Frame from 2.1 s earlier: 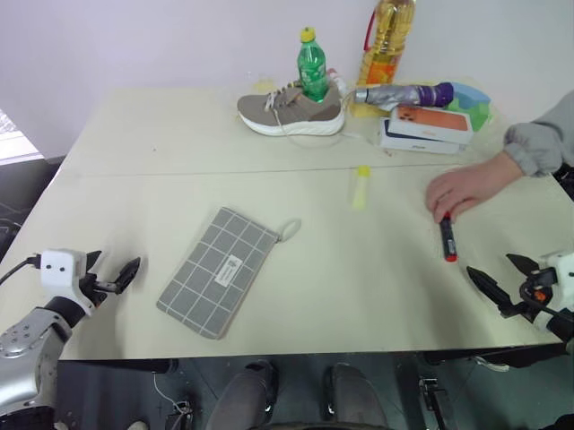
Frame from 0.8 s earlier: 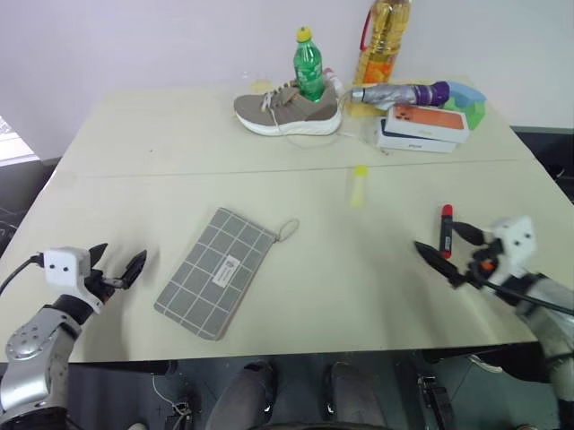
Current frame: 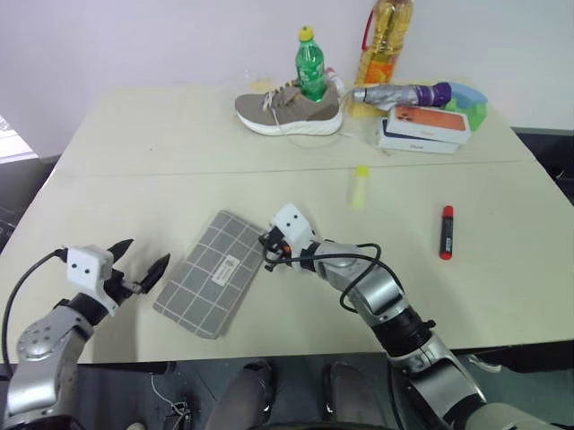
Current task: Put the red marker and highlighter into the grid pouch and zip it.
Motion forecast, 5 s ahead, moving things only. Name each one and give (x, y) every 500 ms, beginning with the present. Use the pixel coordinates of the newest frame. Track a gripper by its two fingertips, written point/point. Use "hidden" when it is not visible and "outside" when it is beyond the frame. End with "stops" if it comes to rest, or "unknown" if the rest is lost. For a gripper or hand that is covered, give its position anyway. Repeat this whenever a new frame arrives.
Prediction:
gray grid pouch: (213, 274) (208, 278) (207, 278) (207, 264) (234, 251) (274, 236) (280, 235) (292, 219) (305, 193) (283, 189) (266, 192)
yellow highlighter: (361, 186) (349, 186) (349, 186) (349, 186) (349, 186) (349, 186) (349, 186) (351, 186) (354, 186) (354, 186) hidden
left gripper: (134, 239)/(170, 254) (165, 302)/(178, 351) (195, 309)/(194, 362) (201, 298)/(194, 319) (221, 278)/(215, 292) (252, 259)/(248, 272) (261, 257)/(257, 271) (273, 241)/(272, 254) (283, 215)/(285, 224) (262, 211)/(267, 219) (245, 212)/(251, 222)
right gripper: (261, 240)/(268, 233) (254, 242)/(260, 236) (250, 240)/(257, 236) (252, 239)/(259, 235) (277, 238)/(290, 228) (315, 240)/(338, 219) (322, 237)/(332, 227) (308, 237)/(313, 231) (286, 232)/(290, 226) (280, 240)/(291, 202) (329, 190)/(336, 175)

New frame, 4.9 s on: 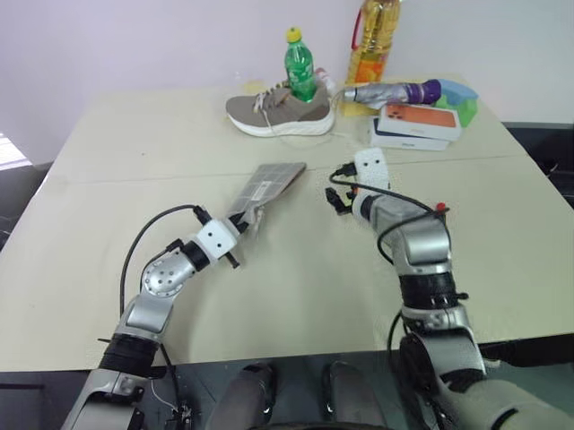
gray grid pouch: (265, 193) (267, 192) (285, 190) (303, 188) (302, 186) (303, 188) (307, 213) (311, 239) (314, 226) (321, 209) (325, 202)
yellow highlighter: hidden (347, 184) (347, 184) (346, 185) (352, 183) (352, 190) hidden hidden (340, 226) (341, 204) (341, 197)
red and black marker: (442, 230) (435, 228) (439, 228) (442, 228) (442, 228) (442, 228) (442, 228) (442, 228) (442, 228) (438, 223) (427, 211)
left gripper: (245, 211)/(250, 221) (248, 213)/(253, 223) (260, 211)/(265, 221) (272, 209)/(277, 219) (271, 207)/(276, 217) (272, 209)/(277, 219) (273, 232)/(274, 243) (276, 255)/(272, 269) (280, 244)/(279, 257) (286, 229)/(288, 240) (287, 221)/(291, 232)
right gripper: (326, 189)/(334, 174) (339, 194)/(346, 181) (343, 197)/(353, 184) (346, 199)/(361, 186) (352, 197)/(367, 185) (352, 203)/(366, 191) (344, 235)/(354, 215) (335, 267)/(341, 239) (372, 247)/(385, 216) (423, 221)/(443, 211) (424, 226)/(434, 216)

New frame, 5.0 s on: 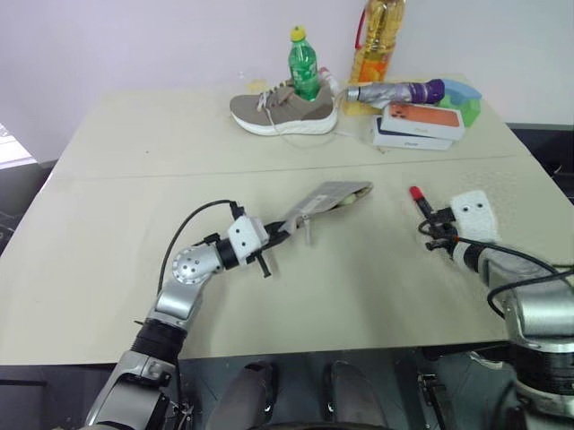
gray grid pouch: (325, 202) (319, 196) (319, 197) (322, 200) (326, 205) (330, 204) (335, 203) (339, 189) (345, 185) (334, 213) (330, 222)
red and black marker: (427, 211) (376, 216) (374, 202) (365, 212) (354, 219) (349, 212) (344, 206) hidden hidden hidden hidden
left gripper: (287, 221)/(291, 232) (282, 213)/(286, 224) (283, 215)/(287, 226) (284, 217)/(288, 229) (287, 219)/(290, 231) (288, 216)/(292, 228) (289, 213)/(293, 226) (297, 204)/(303, 216) (305, 203)/(311, 214) (290, 217)/(293, 228) (273, 217)/(281, 245)
right gripper: (424, 226)/(434, 216) (391, 228)/(397, 219) (388, 216)/(396, 205) (379, 223)/(385, 213) (366, 226)/(374, 210) (363, 219)/(379, 189) (360, 211)/(385, 168) (330, 223)/(346, 199) (311, 213)/(318, 206) (435, 182)/(439, 176) (390, 238)/(422, 211)

